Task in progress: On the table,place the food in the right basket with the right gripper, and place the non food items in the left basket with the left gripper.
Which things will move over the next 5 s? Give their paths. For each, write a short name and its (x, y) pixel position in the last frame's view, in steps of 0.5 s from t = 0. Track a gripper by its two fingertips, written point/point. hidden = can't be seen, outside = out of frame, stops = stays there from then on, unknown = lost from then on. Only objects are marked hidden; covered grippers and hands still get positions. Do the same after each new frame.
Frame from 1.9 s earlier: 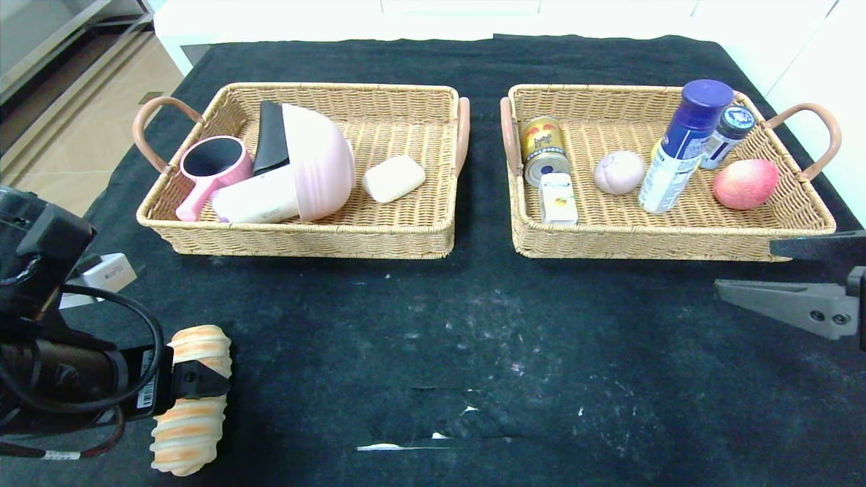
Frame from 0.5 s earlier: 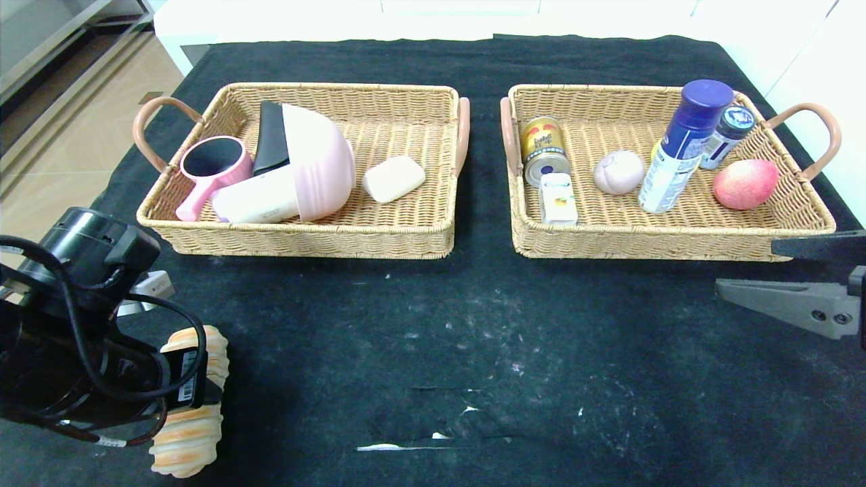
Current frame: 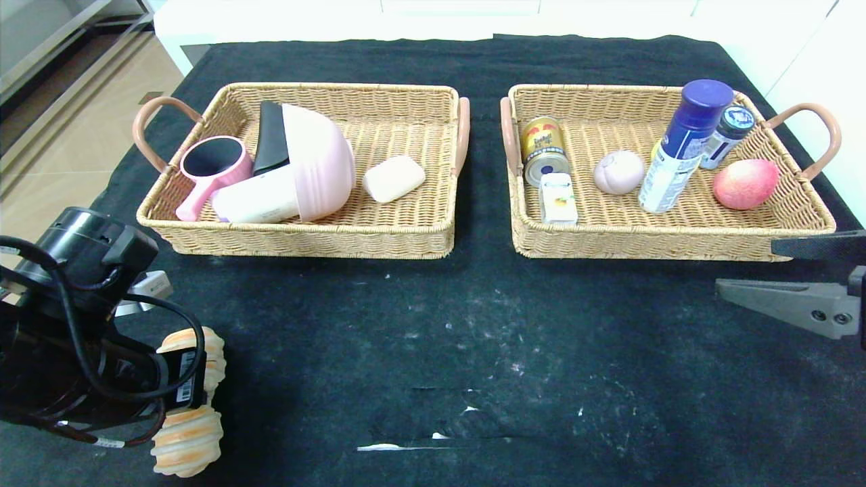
ridged bread roll: (189, 400) (189, 397) (245, 366) (305, 334) (402, 337) (485, 346) (532, 358) (538, 370) (525, 372) (519, 371) (517, 371)
left gripper: (208, 395)/(173, 388) (207, 391)/(173, 384) (263, 362)/(231, 354) (323, 331)/(294, 323) (421, 337)/(389, 329) (506, 348)/(471, 340) (555, 364)/(518, 354) (565, 374)/(525, 365) (590, 373)/(497, 358) (603, 370)/(479, 353) (609, 368)/(482, 350)

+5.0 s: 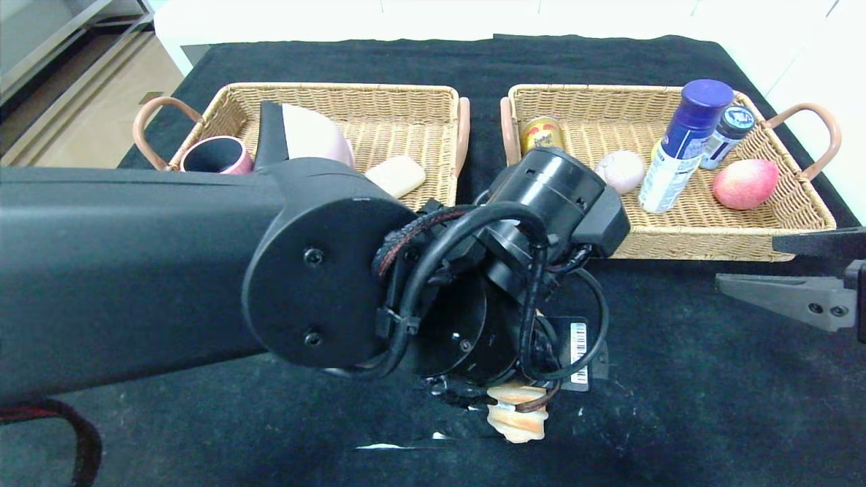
left gripper: (609, 368)/(482, 350) (585, 354)/(468, 334) (508, 346)/(413, 316) (436, 335)/(352, 297) (388, 326)/(308, 289) (345, 315)/(269, 280) (325, 334)/(251, 285) (319, 342)/(246, 288) (310, 342)/(236, 287) stops
right gripper: (714, 279)/(771, 242) (713, 280)/(769, 244) (706, 287)/(761, 249) (698, 292)/(752, 254) (689, 294)/(742, 258) (683, 294)/(736, 260) (679, 301)/(733, 265) (673, 306)/(725, 268) (633, 310)/(697, 270) (556, 331)/(630, 296) (503, 355)/(580, 324)

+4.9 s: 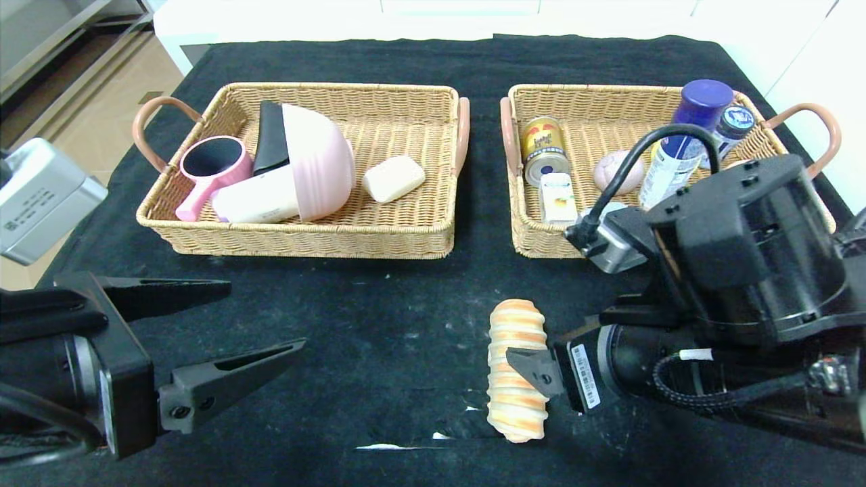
ridged bread roll: (517, 371) (517, 371) (517, 371) (517, 371) (517, 371) (517, 372) (516, 373) (510, 373) (511, 342) (535, 274) (583, 172)
right gripper: (506, 354)/(582, 322) (482, 360)/(567, 334) (470, 364)/(559, 344) (475, 365)/(556, 352) (488, 368)/(543, 360) (498, 371)/(534, 364) (498, 372)/(532, 365) (491, 370)/(526, 364) (493, 335)/(527, 330) (516, 257)/(547, 257) (564, 156)/(593, 157)

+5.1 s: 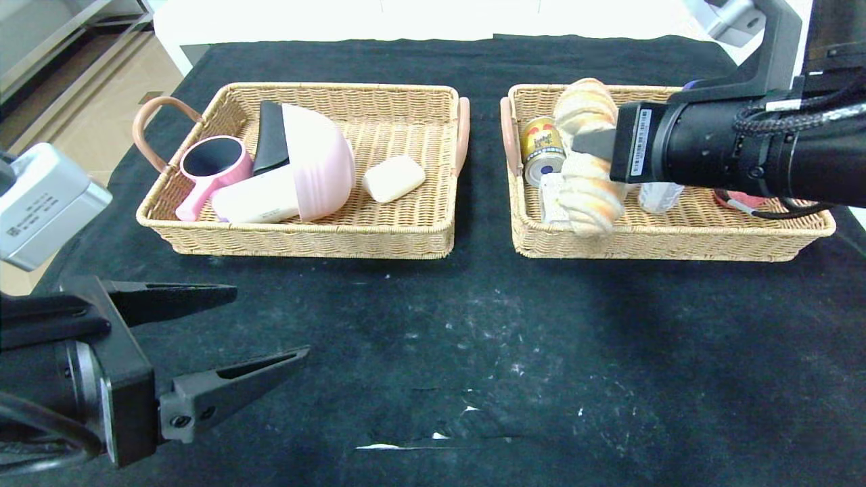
ridged bread roll: (590, 158) (593, 125) (594, 126) (595, 129) (591, 132) (590, 148) (588, 164) (588, 177) stops
right gripper: (571, 142)/(599, 143) (575, 113)/(603, 114) (577, 117)/(605, 117) (578, 121)/(608, 121) (572, 125)/(610, 121) (568, 127)/(615, 115) (564, 128)/(621, 110) (568, 132)/(634, 106) (606, 144)/(681, 109) outside outside

